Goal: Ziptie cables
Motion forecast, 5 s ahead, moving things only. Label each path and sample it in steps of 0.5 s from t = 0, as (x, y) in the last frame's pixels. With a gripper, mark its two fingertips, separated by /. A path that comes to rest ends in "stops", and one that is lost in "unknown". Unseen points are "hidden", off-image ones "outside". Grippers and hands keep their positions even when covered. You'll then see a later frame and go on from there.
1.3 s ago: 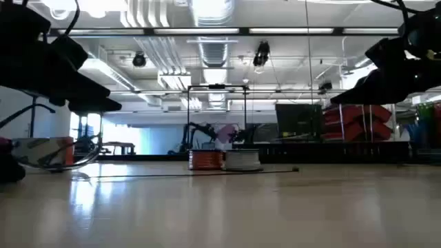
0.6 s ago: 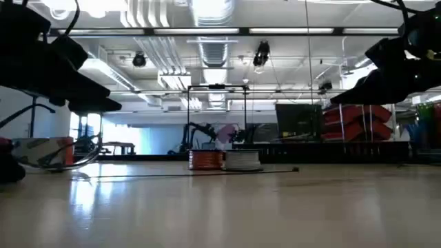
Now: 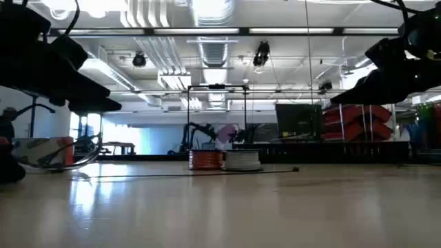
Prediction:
left gripper: (110, 92)/(122, 106) (110, 92)/(122, 106) (110, 92)/(122, 106) (110, 92)/(122, 106) (114, 93)/(123, 103) (119, 93)/(124, 101) (121, 81)/(126, 94) (121, 53)/(131, 81) (118, 41)/(137, 73) (133, 20)/(152, 55) (154, 7)/(169, 43)
right gripper: (331, 100)/(333, 102) (330, 93)/(333, 101) (328, 86)/(332, 100) (327, 79)/(331, 99) (333, 77)/(330, 101) (338, 75)/(329, 103) (332, 90)/(318, 113) (310, 130)/(294, 134) (299, 156)/(290, 152) (293, 169)/(287, 164) (294, 171)/(288, 167)

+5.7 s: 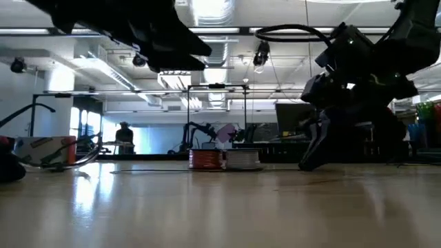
black zip tie: (210, 171) (217, 170) (223, 169) (228, 169) (225, 154) (214, 128) (206, 120) (192, 127) (179, 129) (192, 107) (197, 104)
left gripper: (211, 51)/(205, 67) (222, 93)/(216, 108) (229, 108)/(222, 123) (234, 105)/(226, 122) (257, 106)/(251, 120) (294, 110)/(288, 118) (309, 114)/(305, 118) (299, 110)/(296, 112) (280, 87)/(277, 90) (270, 45)/(267, 48) (271, 36)/(268, 40)
right gripper: (304, 170)/(299, 167) (316, 158)/(310, 153) (322, 158)/(316, 153) (324, 167)/(319, 163) (321, 152)/(316, 148) (315, 121)/(310, 117) (312, 110)/(307, 106) (307, 104)/(305, 91) (298, 95)/(302, 71) (301, 120)/(304, 118) (325, 131)/(322, 127)

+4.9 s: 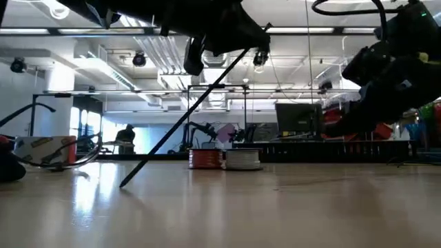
black zip tie: (196, 105) (201, 99) (203, 100) (206, 99) (208, 95) (211, 92) (230, 94) (257, 99) (267, 117) (276, 148) (274, 151)
left gripper: (270, 39)/(267, 43) (272, 25)/(269, 28) (270, 26)/(267, 29) (266, 24)/(263, 27) (259, 18)/(256, 22) (252, 12)/(249, 16) (247, 14)/(243, 18) (244, 20)/(240, 24) (239, 43)/(236, 47) (238, 73)/(234, 77) (250, 65)/(246, 69)
right gripper: (326, 134)/(323, 130) (320, 120)/(317, 116) (294, 76)/(295, 70) (279, 43)/(282, 37) (278, 26)/(282, 23) (277, 10)/(282, 9) (280, 1)/(285, 0) (302, 1)/(308, 0) (324, 57)/(328, 51) (291, 125)/(290, 118) (258, 122)/(261, 126)

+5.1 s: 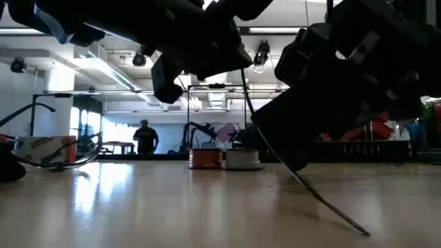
black zip tie: (273, 150) (266, 149) (333, 125) (351, 139) (334, 167) (319, 168) (317, 180) (317, 180) (317, 180) (315, 176) (315, 174)
left gripper: (253, 62)/(249, 65) (252, 61)/(248, 64) (274, 63)/(270, 68) (280, 72)/(269, 81) (275, 80)/(251, 95) (279, 107)/(257, 118) (272, 110)/(251, 121) (235, 123)/(220, 135) (207, 160)/(196, 168) (196, 183)/(189, 188) (194, 182)/(189, 186)
right gripper: (252, 118)/(256, 125) (239, 133)/(243, 129) (332, 142)/(328, 136) (388, 167)/(376, 157) (391, 180)/(370, 164) (353, 180)/(346, 175) (341, 177)/(334, 174) (345, 161)/(327, 166) (334, 150)/(313, 157) (325, 145)/(306, 151) (311, 145)/(299, 148)

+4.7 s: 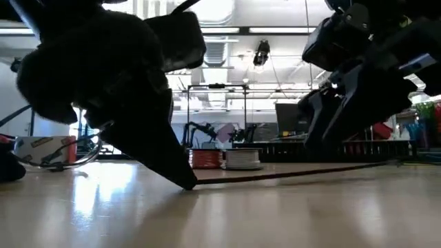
left gripper: (195, 184)/(190, 189) (194, 180)/(189, 184) (194, 176)/(187, 180) (197, 169)/(186, 180) (210, 127)/(199, 139) (226, 77)/(216, 88) (242, 27)/(233, 37) outside outside outside outside
right gripper: (324, 144)/(307, 149) (303, 146)/(294, 146) (286, 150)/(283, 146) (284, 162)/(280, 157) (290, 168)/(284, 163) (297, 174)/(291, 169) (305, 179)/(297, 174) (298, 176)/(291, 172) (299, 174)/(293, 169) (297, 165)/(291, 159) (297, 160)/(291, 152)

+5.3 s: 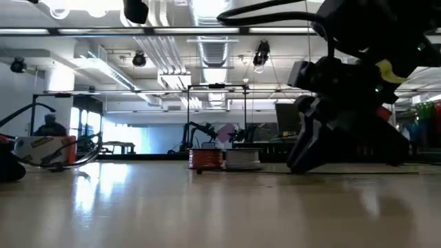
bundle of coloured wires: (422, 163) (422, 163) (422, 163) (422, 163) (422, 163) (422, 163) (415, 141) (393, 108) (369, 103) (354, 101) (353, 99)
left gripper: outside outside (212, 5)/(208, 8) (220, 14)/(217, 19) (251, 6)/(243, 17) (263, 4)/(255, 13) (263, 7)/(256, 13) (275, 6)/(264, 14) (289, 2)/(279, 5) (307, 0)/(299, 0) (310, 0)/(305, 0)
right gripper: (294, 173)/(287, 166) (294, 173)/(287, 166) (293, 134)/(285, 130) (388, 121)/(381, 118) (415, 146)/(406, 142) (426, 158)/(417, 155) (406, 135)/(401, 132) (366, 84)/(362, 80) (331, 43)/(328, 39) (308, 19)/(306, 15) (310, 13)/(308, 10)

